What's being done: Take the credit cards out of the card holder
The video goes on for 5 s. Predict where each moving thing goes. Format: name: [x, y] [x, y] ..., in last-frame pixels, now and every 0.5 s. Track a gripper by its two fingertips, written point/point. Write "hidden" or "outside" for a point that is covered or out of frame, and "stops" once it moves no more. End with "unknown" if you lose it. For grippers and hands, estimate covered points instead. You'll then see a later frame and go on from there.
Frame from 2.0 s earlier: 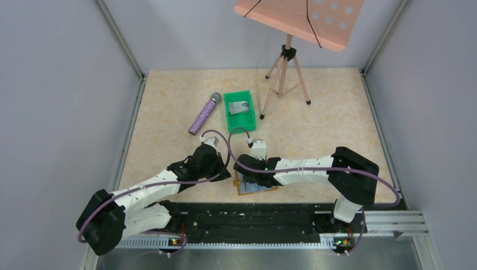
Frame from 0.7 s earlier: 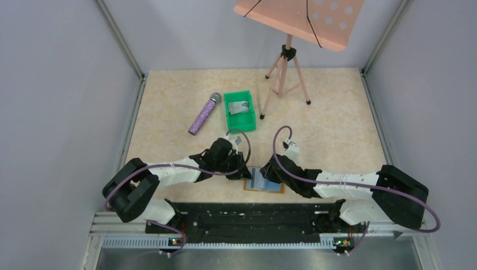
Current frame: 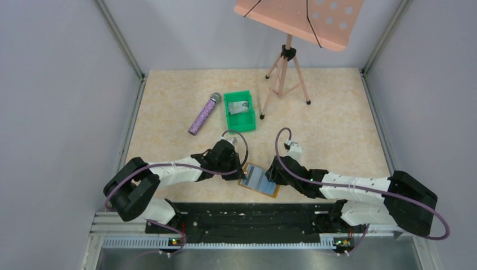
robot's left gripper: [244, 178]/[246, 178] [248, 183]/[250, 183] [251, 182]/[253, 181] [230, 171]/[237, 169] [207, 162]/[214, 158] [206, 165]/[214, 161] [215, 167]/[223, 164] [236, 176]/[241, 174] [230, 168]/[236, 166] [217, 162]/[223, 160] [216, 163]/[223, 161]
robot's right gripper: [267, 173]/[273, 174] [275, 170]/[282, 171] [263, 168]/[274, 169] [250, 177]/[266, 177] [249, 182]/[264, 180] [252, 182]/[264, 181] [250, 182]/[261, 180] [252, 180]/[261, 179] [247, 180]/[261, 178] [248, 183]/[262, 181] [250, 183]/[262, 180]

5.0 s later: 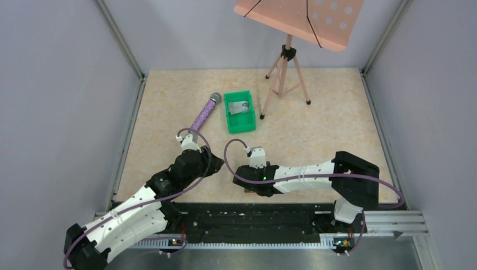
robot's left gripper: [217, 163]/[223, 161] [223, 168]/[229, 166] [237, 173]/[241, 172] [224, 165]/[230, 163] [205, 159]/[212, 156] [205, 162]/[212, 159] [205, 162]/[213, 159] [208, 165]/[216, 162] [222, 171]/[228, 168] [220, 168]/[226, 166] [207, 161]/[213, 158]

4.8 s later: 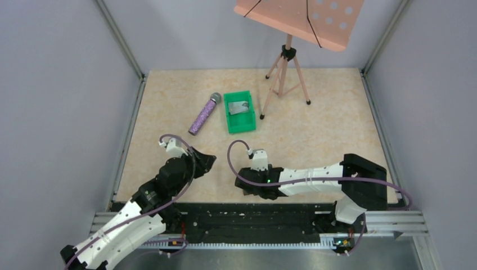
robot's left gripper: [208, 160]/[215, 157] [208, 163]/[214, 159] [210, 165]/[217, 162] [217, 167]/[223, 164] [233, 173]/[238, 171] [241, 176]/[244, 175] [243, 183]/[246, 183] [245, 181]/[247, 180] [246, 181]/[250, 180] [243, 180]/[250, 178] [245, 183]/[251, 182]
robot's right gripper: [248, 186]/[262, 184] [247, 186]/[260, 184] [248, 186]/[259, 184] [248, 186]/[260, 184] [250, 185]/[260, 185] [252, 183]/[262, 183] [252, 180]/[261, 180] [250, 180]/[260, 180] [254, 178]/[265, 179] [256, 175]/[267, 176] [258, 174]/[269, 175]

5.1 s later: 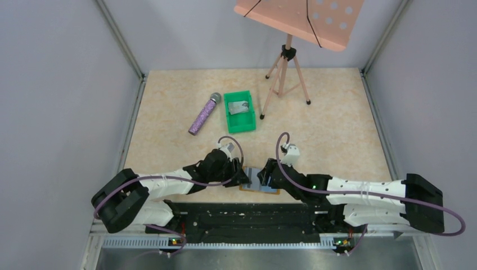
robot's left gripper: [245, 183]/[251, 182] [248, 184]/[254, 183] [260, 183]/[265, 182] [261, 180]/[267, 179] [257, 177]/[262, 176] [258, 180]/[263, 180] [256, 180]/[261, 179] [257, 179]/[262, 178] stops
robot's right gripper: [259, 174]/[270, 174] [264, 172]/[275, 173] [271, 170]/[282, 171] [275, 170]/[283, 171] [273, 175]/[276, 176] [270, 178]/[273, 178] [272, 180]/[275, 181] stops

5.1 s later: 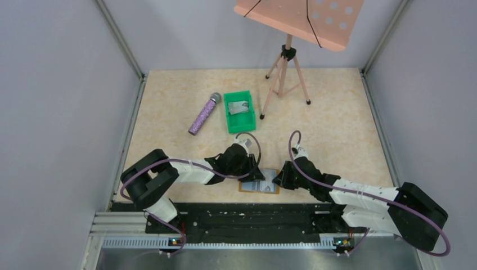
orange card holder with blue sleeves: [259, 180] [259, 180] [259, 180] [259, 180] [257, 179] [255, 178] [253, 178] stops
silver credit card: [269, 181] [269, 181] [268, 181] [268, 181] [265, 179] [263, 179] [261, 178] [261, 179] [258, 178] stops
robot's left gripper: [261, 180]/[265, 179] [262, 179]/[265, 178] [264, 178]/[264, 178] [261, 178]/[261, 178] [257, 176]/[257, 176] [255, 175]/[255, 175] [254, 175]/[254, 175] [256, 176]/[256, 176] [252, 175]/[252, 175] stops
robot's right gripper: [273, 180]/[274, 181] [273, 180]/[274, 180] [273, 180]/[274, 180] [274, 180]/[274, 180] [274, 180]/[274, 180] [274, 180]/[274, 180] [275, 181]/[275, 181] [268, 178]/[268, 178] stops

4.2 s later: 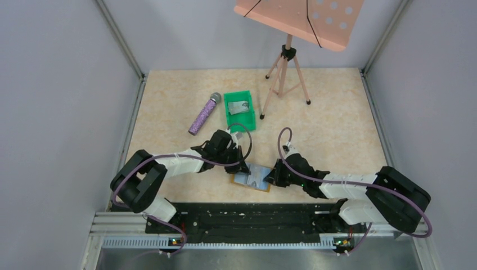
silver credit card: [256, 177] [256, 176] [255, 176] [258, 179] [262, 181] [262, 181] [258, 179] [254, 174] [251, 167] [252, 158] [255, 155]
robot's left gripper: [250, 173]/[250, 173] [251, 173]/[251, 173] [251, 173]/[251, 173] [255, 176]/[255, 176] [258, 178]/[259, 178] [259, 177]/[259, 177] [256, 176]/[256, 176] [250, 172]/[250, 172] [246, 163]/[246, 163] [246, 155]/[246, 155] [248, 155]/[248, 154]
robot's right gripper: [265, 179]/[265, 179] [267, 180]/[268, 180] [268, 180]/[268, 180] [265, 176]/[266, 176] [268, 179]/[268, 179] [269, 179]/[269, 179] [270, 179]/[270, 179] [271, 178]/[272, 178] [263, 168]/[268, 168] [255, 165]/[260, 165] [254, 164]/[254, 164]

